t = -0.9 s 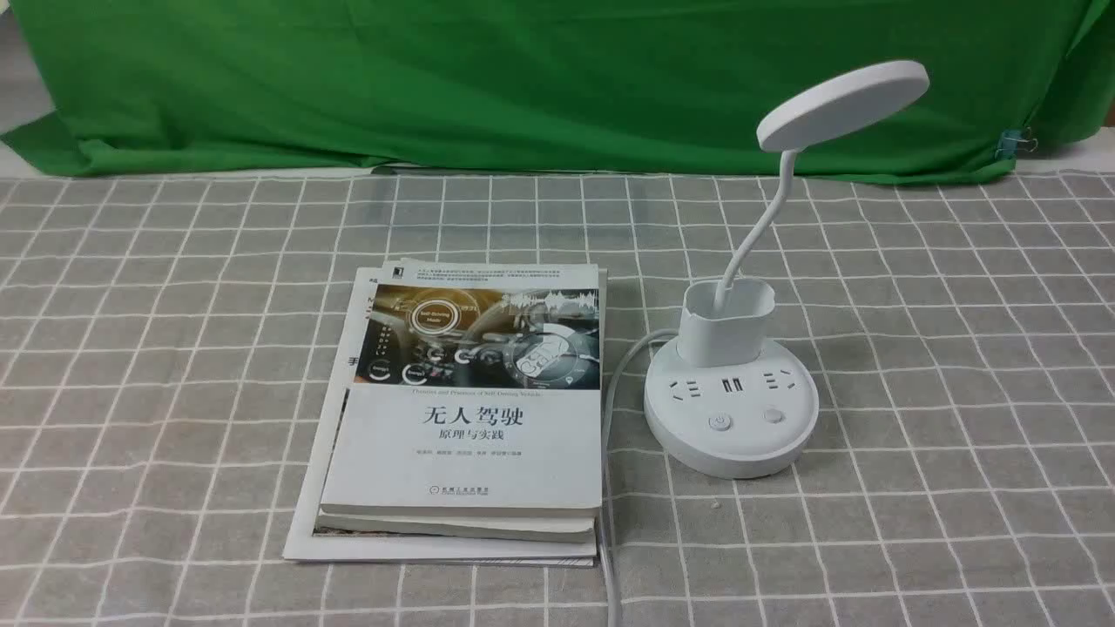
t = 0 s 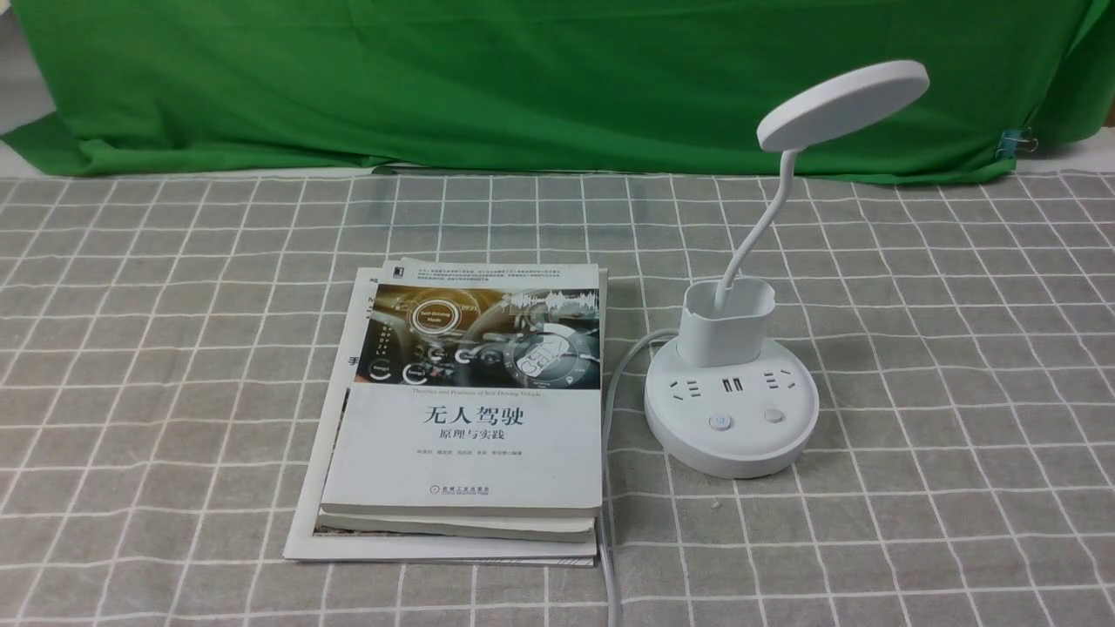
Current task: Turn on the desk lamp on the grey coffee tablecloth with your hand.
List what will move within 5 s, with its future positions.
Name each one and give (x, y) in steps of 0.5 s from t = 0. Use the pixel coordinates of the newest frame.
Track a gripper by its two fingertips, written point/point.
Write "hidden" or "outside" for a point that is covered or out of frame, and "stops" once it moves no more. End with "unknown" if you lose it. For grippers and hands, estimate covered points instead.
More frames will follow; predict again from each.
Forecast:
robot's right gripper: outside outside outside (890, 414)/(895, 412) (793, 397)/(797, 395) (770, 404)/(774, 402) (794, 350)/(798, 349) (928, 434)/(933, 432) (1090, 511)/(1102, 506) outside outside

